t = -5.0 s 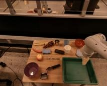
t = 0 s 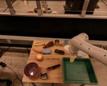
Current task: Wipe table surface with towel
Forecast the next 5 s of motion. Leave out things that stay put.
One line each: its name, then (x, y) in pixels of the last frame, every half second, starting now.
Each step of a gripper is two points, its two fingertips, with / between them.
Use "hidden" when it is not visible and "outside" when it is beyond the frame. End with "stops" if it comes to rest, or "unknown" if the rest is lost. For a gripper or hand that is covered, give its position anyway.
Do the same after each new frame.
robot's right gripper: (71, 60)/(69, 49) (73, 56)/(71, 45) (76, 55)/(74, 44) (74, 55)/(73, 44) (74, 55)/(73, 45) (75, 53)/(74, 43) (78, 52)/(79, 43) (79, 53)/(81, 43) (80, 53)/(82, 44) (81, 53)/(83, 44) (81, 53)/(84, 45)

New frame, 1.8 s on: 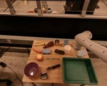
robot's right gripper: (74, 55)/(73, 44) (74, 54)/(73, 44) (77, 52)/(77, 42) (79, 53)/(81, 43) (80, 53)/(82, 44) (81, 54)/(83, 44) (82, 54)/(83, 44) (81, 54)/(84, 46) (81, 56)/(84, 47) (82, 56)/(85, 47) (82, 56)/(85, 49)

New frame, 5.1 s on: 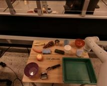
robot's right gripper: (83, 56)/(86, 49) (81, 56)/(84, 49) (81, 58)/(84, 51) (81, 58)/(84, 53) (83, 56)/(83, 54) (83, 55)/(83, 54) (83, 54)/(83, 53) (83, 54)/(83, 53) (83, 55)/(83, 54) (83, 55)/(83, 54) (82, 56)/(83, 53)

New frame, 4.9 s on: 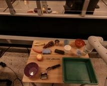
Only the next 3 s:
robot's right gripper: (82, 56)/(83, 52) (82, 54)/(83, 54) (83, 54)/(83, 54) (83, 54)/(83, 53) (84, 53)/(84, 53) (83, 54)/(84, 53) (82, 54)/(82, 54)

